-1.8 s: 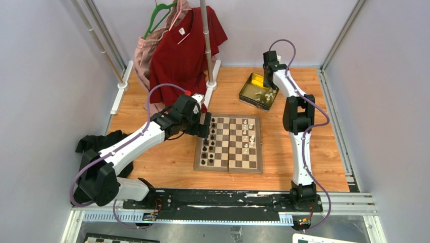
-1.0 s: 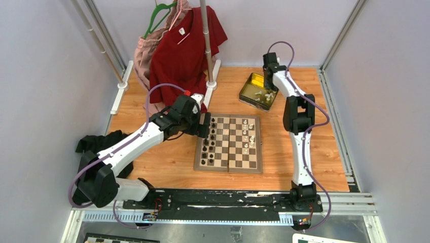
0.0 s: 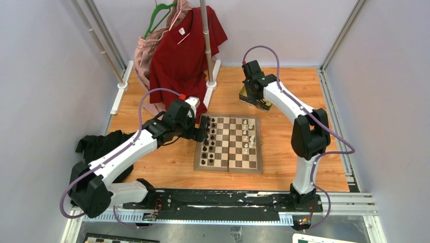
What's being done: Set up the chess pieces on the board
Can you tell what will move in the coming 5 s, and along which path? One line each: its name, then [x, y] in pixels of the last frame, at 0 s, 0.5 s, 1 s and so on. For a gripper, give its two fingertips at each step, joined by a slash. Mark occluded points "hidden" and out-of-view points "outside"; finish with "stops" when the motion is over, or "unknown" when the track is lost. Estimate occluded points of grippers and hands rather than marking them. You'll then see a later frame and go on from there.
left gripper: [204, 116]/[202, 140] [203, 117]/[201, 141] [204, 117]/[202, 141] [204, 117]/[202, 141] [204, 117]/[202, 141] [204, 117]/[202, 141] [207, 116]/[204, 140] [209, 115]/[206, 138] [212, 114]/[207, 137] stops
right gripper: [253, 100]/[258, 101] [249, 116]/[254, 116] [249, 119]/[253, 119] [249, 121]/[253, 121] [248, 121]/[254, 121] [247, 118]/[254, 118] [246, 102]/[255, 102] [251, 87]/[259, 88] [252, 93]/[260, 94] [255, 96]/[262, 96] [257, 94]/[264, 95]

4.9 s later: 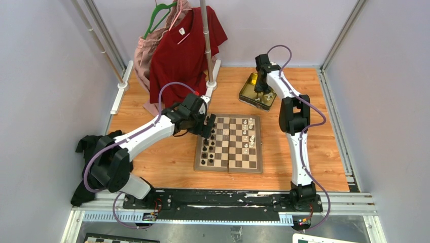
left gripper: [214, 115]/[208, 138] [214, 115]/[208, 138] [214, 115]/[208, 138] [214, 115]/[208, 138] [215, 115]/[209, 138] [215, 115]/[209, 138] [215, 114]/[209, 137] [214, 110]/[212, 134] [209, 113]/[208, 138] [205, 115]/[205, 140] [205, 117]/[205, 142]
right gripper: [257, 95]/[264, 95] [257, 91]/[265, 92] [257, 88]/[265, 89] [256, 84]/[264, 85] [255, 96]/[261, 93] [257, 96]/[260, 94] [257, 95]/[260, 93] [254, 95]/[257, 94] [237, 123]/[240, 122] [233, 143]/[237, 142] [232, 145]/[236, 144]

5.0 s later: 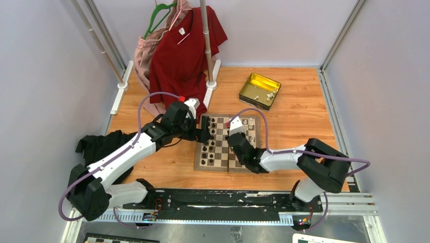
right gripper: [232, 145]/[236, 144] [232, 145]/[236, 144] [230, 145]/[238, 144] [232, 132]/[240, 132] [233, 128]/[240, 128] [231, 138]/[239, 137] [232, 141]/[239, 140] [232, 142]/[237, 141] [234, 138]/[239, 137] [245, 127]/[249, 126] [246, 128]/[251, 128]

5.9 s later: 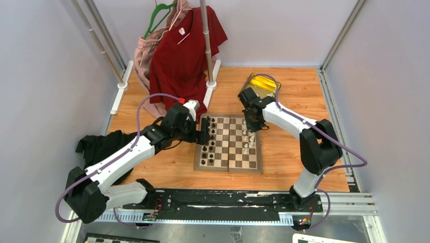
left gripper: [204, 118]/[204, 144] [205, 119]/[204, 144] [206, 119]/[204, 144] [208, 117]/[207, 142] [213, 114]/[211, 138] [216, 113]/[213, 138] [215, 113]/[213, 138] [214, 115]/[212, 140] [213, 117]/[211, 141] [208, 118]/[207, 143] [205, 119]/[205, 144]
right gripper: [249, 131]/[254, 130] [249, 130]/[255, 130] [248, 130]/[256, 130] [255, 102]/[263, 102] [263, 92]/[270, 92] [265, 93]/[271, 93] [265, 95]/[272, 95] [265, 97]/[271, 97] [265, 97]/[270, 97] [260, 98]/[265, 98] [258, 133]/[262, 132]

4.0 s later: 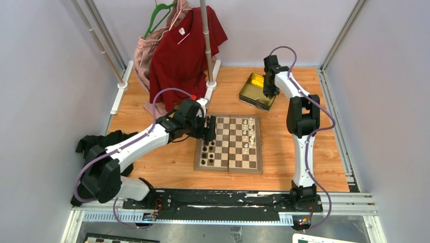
white chess rook: [267, 98] hidden hidden hidden hidden hidden hidden [253, 164] stops
left gripper: [213, 117]/[211, 141] [207, 118]/[207, 143] [205, 119]/[205, 144] [203, 120]/[203, 145] [202, 121]/[202, 146] [202, 121]/[202, 146] [202, 121]/[203, 146] [203, 121]/[204, 146] [210, 115]/[209, 140] [217, 114]/[214, 138] [221, 116]/[217, 139]
right gripper: [265, 97]/[270, 97] [260, 98]/[265, 98] [258, 135]/[262, 134] [254, 161]/[259, 160] [252, 165]/[256, 164] [251, 166]/[256, 164] [249, 166]/[257, 164] [244, 151]/[252, 149] [248, 104]/[256, 104] [260, 93]/[267, 92] [264, 94]/[271, 92]

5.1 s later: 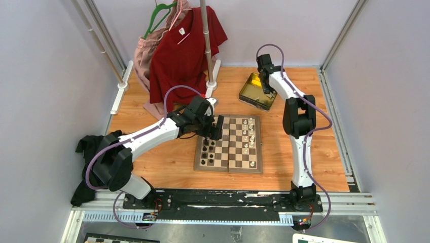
left gripper: [221, 116]/[218, 140] [220, 115]/[218, 138] [219, 113]/[216, 138] [217, 112]/[214, 137] [215, 110]/[214, 135] [216, 103]/[220, 127] [216, 95]/[227, 119] [215, 92]/[230, 115] [214, 89]/[231, 111] [216, 94]/[230, 111] [220, 102]/[229, 113]
right gripper: [265, 94]/[271, 93] [265, 96]/[271, 94] [265, 96]/[271, 94] [266, 96]/[270, 94] [262, 94]/[266, 93] [250, 105]/[254, 104] [235, 120]/[239, 121] [230, 124]/[234, 125] [230, 120]/[234, 122] stops

